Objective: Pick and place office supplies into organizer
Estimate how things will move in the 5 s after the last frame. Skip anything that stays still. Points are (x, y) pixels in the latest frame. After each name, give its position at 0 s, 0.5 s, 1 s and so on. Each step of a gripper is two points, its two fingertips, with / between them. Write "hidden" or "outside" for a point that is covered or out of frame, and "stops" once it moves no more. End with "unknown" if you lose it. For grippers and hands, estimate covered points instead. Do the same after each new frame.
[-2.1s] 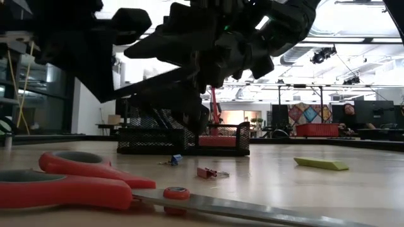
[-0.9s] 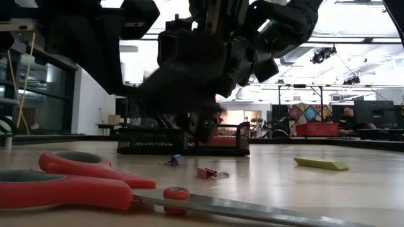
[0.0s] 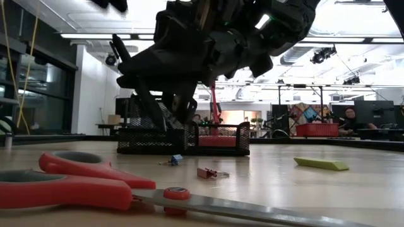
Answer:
black pen: (139, 83) (134, 75) (139, 53) (151, 65) (155, 64) (160, 69) (171, 76) (170, 102) (170, 115) (170, 122) (170, 122)
robot's right gripper: (120, 71)/(120, 74) (117, 72)/(117, 74) (129, 40)/(129, 41) (144, 63)/(144, 64) (144, 55)/(145, 56) (153, 67)/(153, 68) (166, 78)/(166, 79) (163, 103)/(163, 103) (160, 100)/(168, 101) (144, 59)/(155, 64) (138, 39)/(149, 51)

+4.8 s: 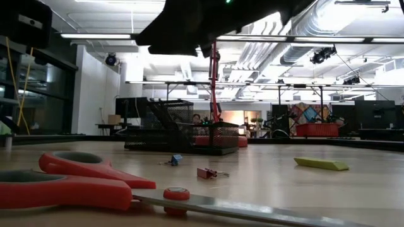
red-handled scissors: (142, 191) (142, 191) (142, 191) (142, 191) (142, 191) (142, 191) (142, 191) (142, 191) (144, 182) (147, 173) (154, 157)
robot's left gripper: outside outside outside outside outside (36, 39)/(2, 34) (27, 55)/outside (45, 67)/outside (71, 118)/(30, 122) (64, 148)/(22, 156) (67, 135)/(57, 137)
robot's right gripper: (137, 43)/(148, 51) (140, 24)/(154, 50) (144, 44)/(161, 81) (160, 62)/(177, 97) (213, 86)/(229, 120) (269, 101)/(263, 119) outside outside/(300, 15) (335, 2)/(307, 31) (333, 9)/(306, 37) (321, 37)/(302, 59)

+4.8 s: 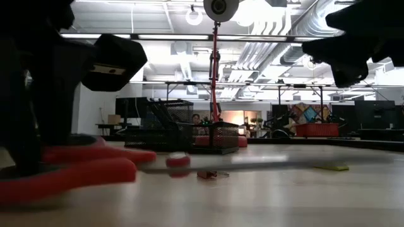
red-handled scissors: (148, 167) (161, 143) (168, 134) (181, 125) (204, 106) (227, 88) (228, 88) (236, 89) (224, 112) (206, 94) (187, 64)
robot's left gripper: (52, 144)/(46, 145) (78, 114)/(73, 115) (87, 107)/(82, 108) (112, 99)/(109, 100) (126, 68)/(121, 70) (148, 76)/(143, 78) (156, 78)/(152, 80) (169, 83)/(166, 85) (172, 78)/(167, 80) (133, 18)/(124, 19) outside
robot's right gripper: (327, 21)/(304, 47) (298, 44)/(285, 70) (238, 73)/(233, 101) (199, 59)/(197, 91) (183, 68)/(183, 100) (180, 58)/(179, 91) (184, 65)/(183, 98) (185, 68)/(184, 99) (189, 101)/(189, 105) (186, 99)/(186, 100) (160, 43)/(160, 44)

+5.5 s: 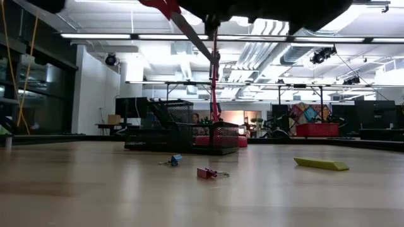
red-handled scissors: (169, 6) (177, 26) (166, 54) (162, 66) (160, 75) (161, 106) (161, 104) (164, 112) stops
robot's left gripper: outside outside outside outside outside outside (94, 6)/outside (90, 32)/(80, 25) (6, 88)/outside outside outside
robot's right gripper: outside (172, 11)/(172, 11) (160, 39)/(160, 39) (158, 54)/(158, 54) (156, 62)/(156, 63) (154, 72)/(156, 78) (146, 52)/(148, 58) (146, 28)/(148, 36) (121, 15)/(123, 28) (163, 58)/(165, 70) (204, 49)/(202, 63)

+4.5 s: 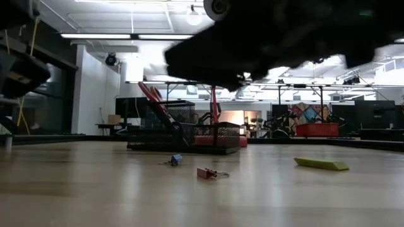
robot's right gripper: (163, 58)/(165, 70) (204, 49)/(202, 63) (199, 38)/(197, 54) (200, 42)/(197, 57) (199, 44)/(197, 59) (200, 52)/(198, 65) (199, 55)/(198, 67) (201, 69)/(200, 80) (200, 66)/(200, 78) stops

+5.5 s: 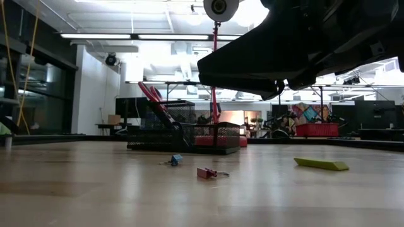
black pen: (171, 122) (171, 122) (171, 122) (171, 122) (171, 122) (171, 122) (167, 123) (167, 123) (157, 123) stops
red-handled scissors: (164, 112) (164, 112) (164, 112) (164, 112) (164, 112) (164, 112) (161, 112) (161, 112) (152, 113) stops
black mesh desk organizer: (182, 132) (182, 132) (182, 132) (182, 132) (182, 132) (182, 132) (179, 132) (179, 132) (170, 131) stops
purple sticky note pad: hidden hidden (145, 60) (170, 73) (200, 88) (206, 106) (199, 134) (198, 137) (194, 135) stops
robot's left gripper: outside outside (108, 50)/(108, 50) (181, 39)/(181, 39) (195, 66)/(195, 66) (192, 91)/(192, 91) (186, 122)/(186, 122) (186, 119)/(183, 123) (192, 97)/(183, 113) (217, 44)/(210, 34) outside
robot's right gripper: (199, 68)/(200, 78) (199, 69)/(200, 79) (232, 77)/(226, 92) (263, 74)/(252, 88) (263, 89)/(254, 100) (262, 89)/(254, 100) (260, 94)/(253, 105) (261, 99)/(254, 108) (262, 103)/(255, 112) (263, 113)/(257, 119) (263, 122)/(259, 126)

